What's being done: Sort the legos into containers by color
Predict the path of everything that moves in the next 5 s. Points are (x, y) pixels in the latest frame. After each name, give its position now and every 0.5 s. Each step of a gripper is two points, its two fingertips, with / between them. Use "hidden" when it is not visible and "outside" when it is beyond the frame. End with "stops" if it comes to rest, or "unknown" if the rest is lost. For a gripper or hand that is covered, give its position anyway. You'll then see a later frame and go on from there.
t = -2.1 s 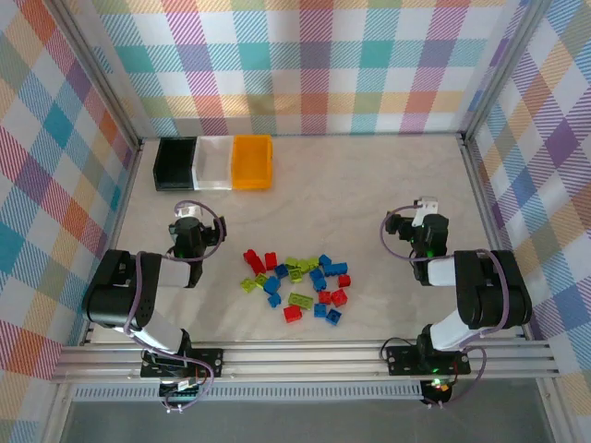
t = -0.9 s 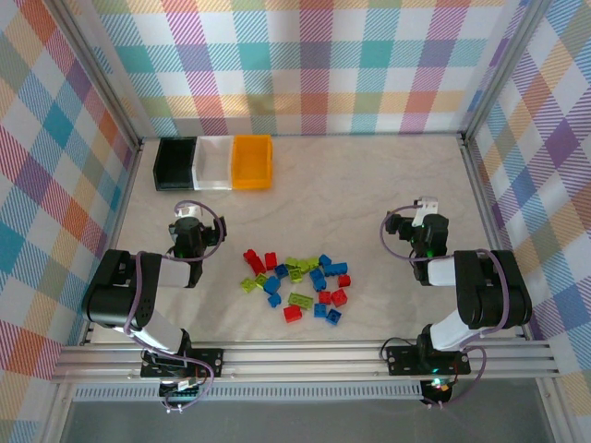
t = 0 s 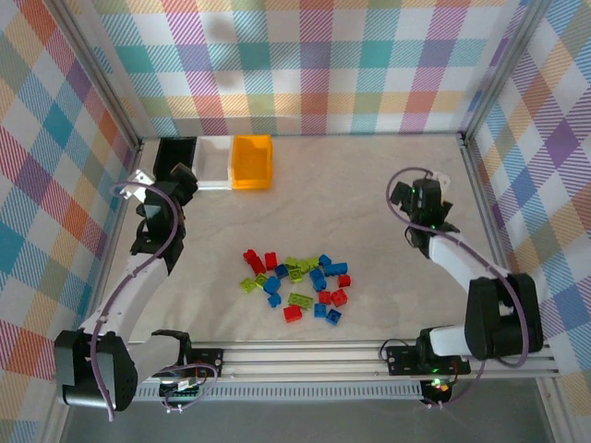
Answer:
black bin: (175, 163) (175, 163) (175, 163) (179, 165) (211, 177) (253, 193) stops
white bin: (213, 162) (213, 162) (213, 162) (217, 163) (251, 175) (295, 192) stops
orange bin: (252, 162) (252, 162) (252, 162) (256, 162) (291, 173) (335, 191) stops
robot's left gripper: (153, 194)/(177, 170) (192, 166)/(213, 149) (215, 169)/(238, 162) (232, 172)/(243, 170) (283, 188)/(290, 188) (310, 207)/(320, 206) (298, 185)/(326, 181) (245, 220)/(280, 213) (240, 227)/(274, 219) stops
robot's right gripper: (405, 187)/(436, 200) (392, 183)/(421, 196) (378, 199)/(408, 210) (378, 199)/(407, 209) (380, 198)/(410, 209) (381, 198)/(411, 209) (366, 207)/(393, 215) (326, 277)/(353, 272) (330, 302)/(351, 296) (332, 299)/(343, 296) (336, 232)/(346, 231)

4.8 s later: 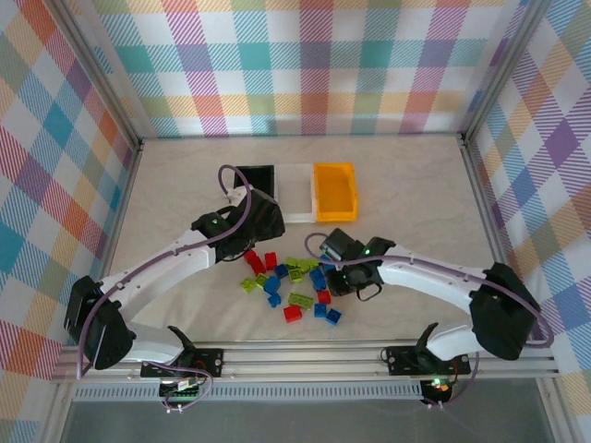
small red brick: (250, 256) (250, 256) hidden hidden hidden hidden hidden hidden (338, 190) stops
robot's left gripper: (239, 227)/(273, 219) (231, 230)/(265, 220) (221, 252)/(254, 241) (232, 265)/(259, 256) (236, 260)/(254, 251) (242, 254)/(251, 250) (299, 189)/(308, 186) (322, 184)/(339, 180) (301, 193)/(332, 186) (217, 230)/(250, 218) (198, 237)/(230, 222)
robot's right gripper: (335, 286)/(345, 284) (334, 189)/(344, 189) (322, 189)/(342, 190) (323, 205)/(343, 206) (327, 208)/(347, 209) (329, 210)/(348, 210) (343, 221)/(363, 222) (348, 227)/(370, 229) (325, 247)/(348, 244) (287, 312)/(304, 297) (282, 325)/(297, 307)

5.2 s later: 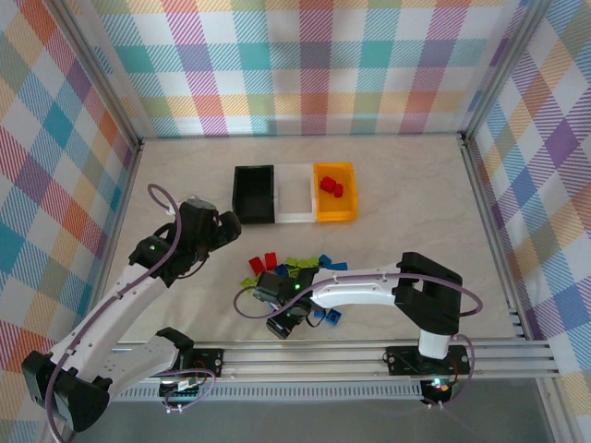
small blue brick: hidden (274, 300) (274, 300) (274, 300) (274, 300) (274, 300) hidden hidden hidden hidden (253, 199)
robot's left gripper: (197, 239)/(229, 222) (198, 241)/(230, 225) (206, 247)/(238, 232) (216, 255)/(247, 241) (234, 265)/(259, 257) (244, 299)/(270, 298) (260, 296)/(282, 300) (265, 298)/(278, 301) (267, 290)/(277, 292) (242, 208)/(252, 205) (241, 192)/(259, 187)
robot's right gripper: (279, 328)/(294, 309) (284, 318)/(293, 306) (320, 208)/(333, 206) (323, 187)/(336, 188) (321, 189)/(341, 192) (326, 201)/(346, 203) (330, 198)/(351, 201) (333, 199)/(353, 202) (334, 200)/(355, 203) (339, 207)/(359, 210) (342, 220)/(363, 223)

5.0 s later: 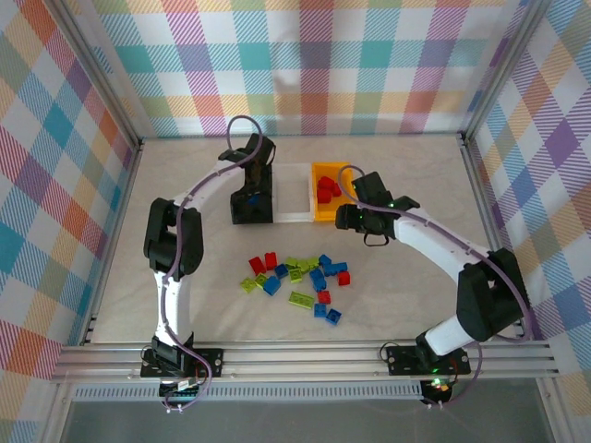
small blue brick: (253, 199) (261, 209) stops
small blue brick: (333, 317) (333, 317) (333, 317) hidden hidden hidden hidden (245, 197) stops
robot's left gripper: (242, 192)/(259, 187) (245, 193)/(277, 183) (235, 227)/(268, 217) (232, 231)/(265, 221) (232, 231)/(265, 221) (223, 244)/(255, 233) (215, 256)/(248, 245) (215, 258)/(248, 247) (222, 259)/(255, 249) (240, 267)/(273, 266) (254, 281)/(287, 287)
robot's right gripper: (342, 220)/(363, 223) (330, 258)/(352, 256) (324, 324)/(343, 311) (327, 323)/(343, 311) (329, 320)/(339, 313) (294, 238)/(304, 234) (242, 178)/(252, 176) (243, 181)/(261, 179) (261, 173)/(282, 169) (303, 217)/(329, 209) (323, 300)/(346, 292)

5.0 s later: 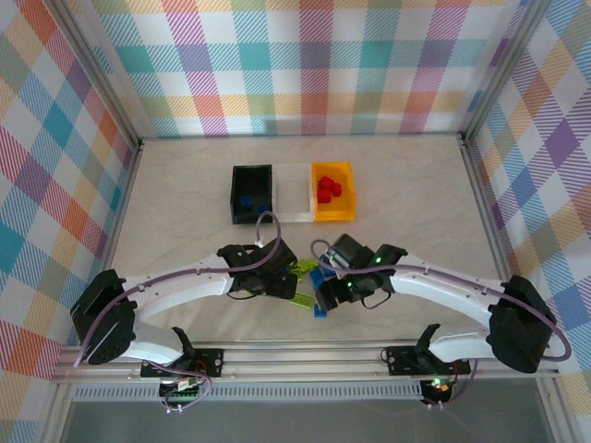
small blue brick: (319, 310) hidden hidden hidden hidden hidden hidden (248, 191) (248, 191) (248, 191) hidden
robot's left gripper: (254, 281)/(287, 287) (245, 280)/(279, 284) (240, 282)/(275, 287) (239, 281)/(274, 285) (224, 275)/(261, 276) (201, 283)/(238, 280) (205, 285)/(242, 282) (248, 284)/(276, 288) (263, 280)/(282, 287) (270, 283)/(284, 288) (274, 282)/(283, 285)
robot's right gripper: (323, 301)/(346, 293) (309, 312)/(330, 303) (311, 315)/(327, 306) (322, 306)/(333, 301) (296, 252)/(306, 249) (246, 197)/(255, 193) (243, 198)/(264, 190) (282, 219)/(308, 211) (304, 228)/(331, 223) (312, 225)/(339, 221) (315, 228)/(341, 224)

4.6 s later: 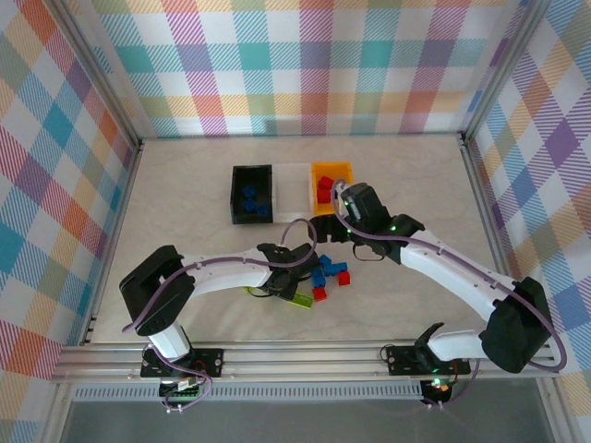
robot's left gripper: (270, 283)/(285, 289) (273, 280)/(283, 284) (250, 209)/(261, 208) (250, 189)/(260, 188) (248, 181)/(280, 174) (228, 232)/(262, 226) (191, 253)/(227, 243) (189, 254)/(225, 244) (190, 257)/(226, 246) (191, 262)/(226, 251) (200, 269)/(233, 257)
robot's right gripper: (313, 226)/(340, 222) (315, 227)/(342, 223) (318, 230)/(345, 228) (321, 238)/(349, 236) (322, 247)/(348, 245) (300, 305)/(319, 292) (288, 300)/(306, 284) (293, 310)/(305, 294) (294, 305)/(299, 297) (286, 236)/(293, 231) (286, 188)/(296, 186)

